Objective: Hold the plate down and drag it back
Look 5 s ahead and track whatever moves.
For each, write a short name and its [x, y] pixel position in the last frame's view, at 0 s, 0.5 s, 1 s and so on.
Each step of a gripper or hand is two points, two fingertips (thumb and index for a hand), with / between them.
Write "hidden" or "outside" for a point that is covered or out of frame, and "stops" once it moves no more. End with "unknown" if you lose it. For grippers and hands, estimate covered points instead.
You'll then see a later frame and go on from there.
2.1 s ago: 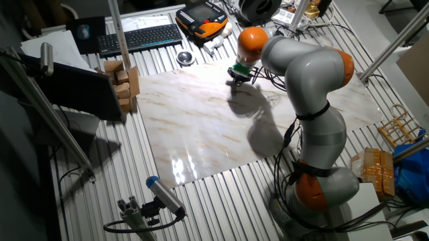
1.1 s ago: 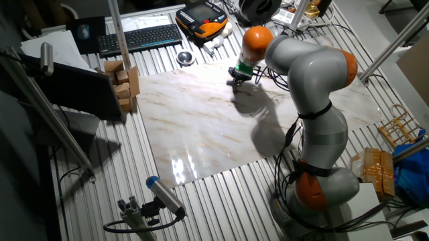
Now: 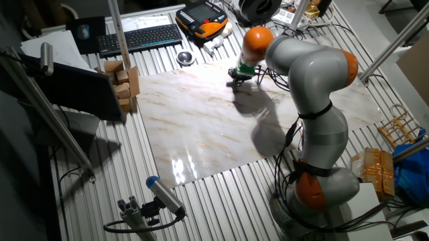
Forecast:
small round metal plate: [239, 82] [239, 82] [239, 82] [239, 82] [238, 83] [236, 83] [235, 84] [233, 84] [232, 85] [230, 86] [229, 86]
gripper: [236, 80]/[236, 80] [236, 80]/[236, 80] [236, 81]/[236, 81] [236, 80]/[236, 80] [235, 81]/[235, 81] [232, 82]/[232, 82] [232, 82]/[232, 82] [230, 83]/[230, 83] [229, 83]/[229, 83] [227, 83]/[227, 83] [225, 84]/[225, 84]

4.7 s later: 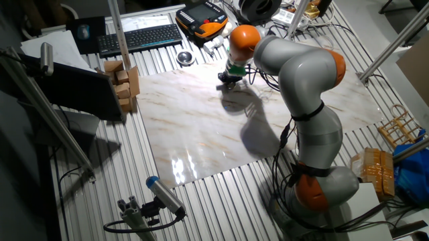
small round metal plate: [230, 86] [228, 86] [227, 87] [226, 87] [225, 87] [222, 88] [220, 88] [218, 89] [215, 89] [212, 90] [210, 91]
gripper: [227, 83]/[227, 83] [225, 84]/[225, 84] [223, 85]/[223, 85] [221, 85]/[221, 85] [222, 84]/[222, 84] [220, 86]/[220, 86] [218, 86]/[218, 86] [215, 87]/[215, 87] [212, 88]/[212, 88] [210, 89]/[210, 89] [208, 90]/[208, 90]

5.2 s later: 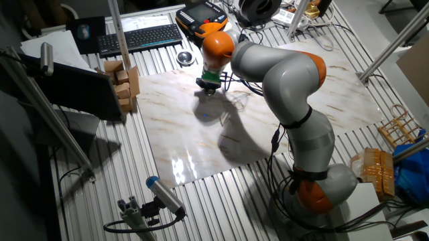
gripper: [207, 90]/[207, 90] [207, 88]/[207, 88] [211, 82]/[211, 82] [214, 78]/[214, 78] [215, 77]/[215, 77] [219, 76]/[219, 76] [225, 73]/[225, 73] [227, 72]/[227, 72] [227, 72]/[227, 72] [230, 72]/[230, 72] [237, 73]/[237, 73]

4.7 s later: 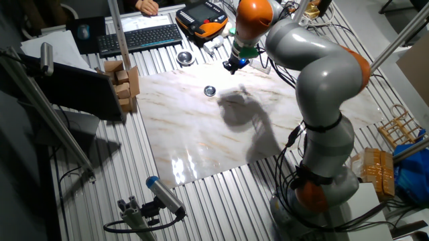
human hand: [158, 9]/[157, 15] [157, 9]/[156, 15] [156, 12]/[156, 20] [166, 18]/[167, 26] [168, 19]/[170, 28] [167, 20]/[169, 28] [166, 21]/[167, 29] [166, 21]/[167, 29] [167, 20]/[168, 29] stops
gripper: [232, 72]/[232, 72] [239, 74]/[239, 74] [240, 75]/[240, 75] stops

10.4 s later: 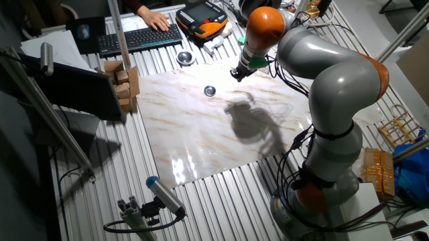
human hand: [168, 17]/[170, 28] [168, 17]/[170, 28] [168, 17]/[170, 28] [168, 17]/[170, 28] [168, 17]/[170, 28] [168, 17]/[170, 28] [168, 17]/[170, 28] [168, 17]/[170, 28] [144, 20]/[141, 28] [95, 26]/[84, 30] [92, 33]/[84, 36]

